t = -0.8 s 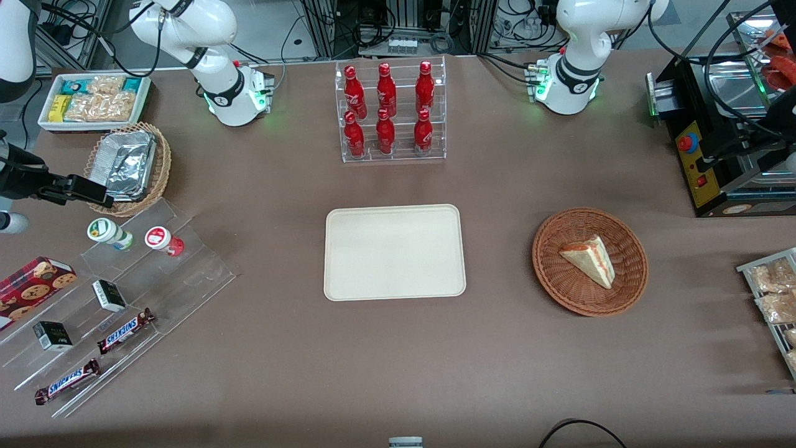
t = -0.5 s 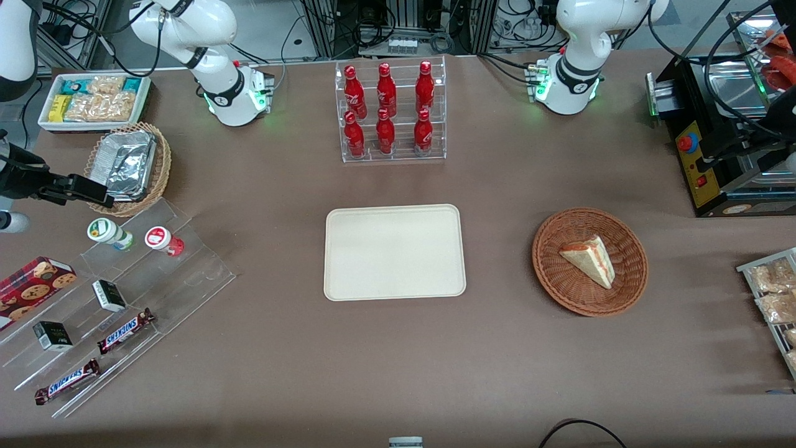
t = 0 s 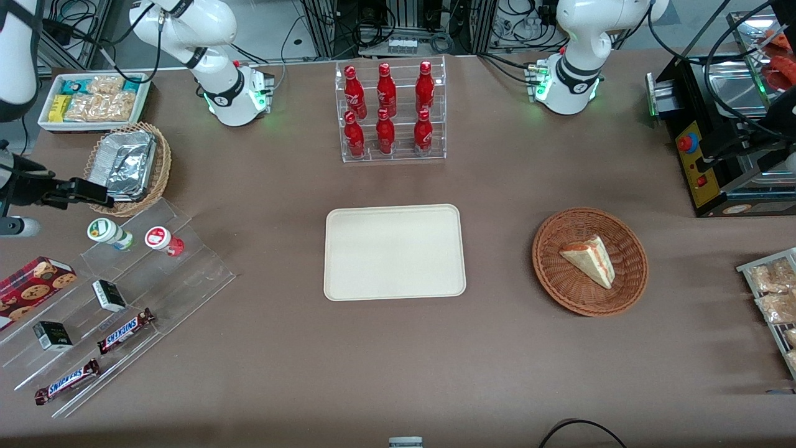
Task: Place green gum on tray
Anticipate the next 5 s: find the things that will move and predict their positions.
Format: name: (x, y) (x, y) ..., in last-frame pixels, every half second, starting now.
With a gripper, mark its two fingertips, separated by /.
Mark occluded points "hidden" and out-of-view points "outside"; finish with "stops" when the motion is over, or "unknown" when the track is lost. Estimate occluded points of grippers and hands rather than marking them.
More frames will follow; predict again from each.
green and white gum bottle: (109, 234) (109, 234) (109, 234) (109, 234) (109, 234) (108, 236) (135, 230) (175, 221) (249, 213) hidden hidden
gripper: (69, 205)/(112, 204) (59, 235)/(100, 218) (70, 242)/(108, 221) (78, 244)/(115, 223) (81, 244)/(117, 224) (93, 243)/(115, 230) (81, 240)/(104, 226) (117, 227)/(143, 214) (234, 213)/(259, 205) (332, 220)/(356, 216) (377, 233)/(398, 231)

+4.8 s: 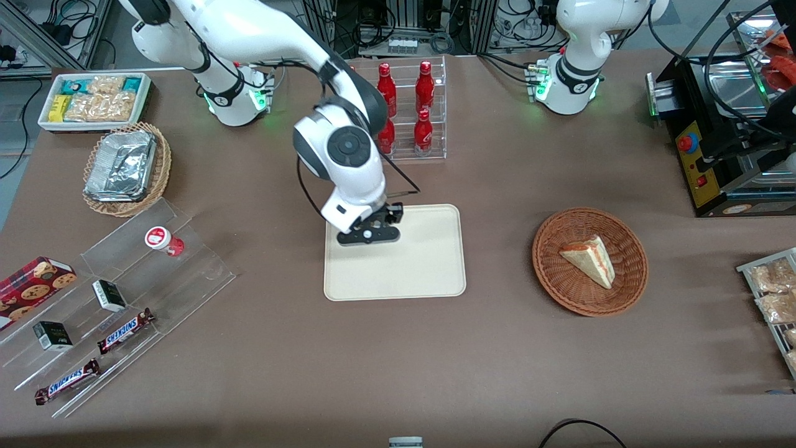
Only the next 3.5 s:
gripper: (365, 229)/(387, 227) (385, 234)/(405, 232) (386, 237)/(405, 235) (384, 238)/(407, 235) (371, 239)/(406, 236) (296, 208)/(338, 208) (177, 183)/(223, 182) (101, 181)/(147, 178)

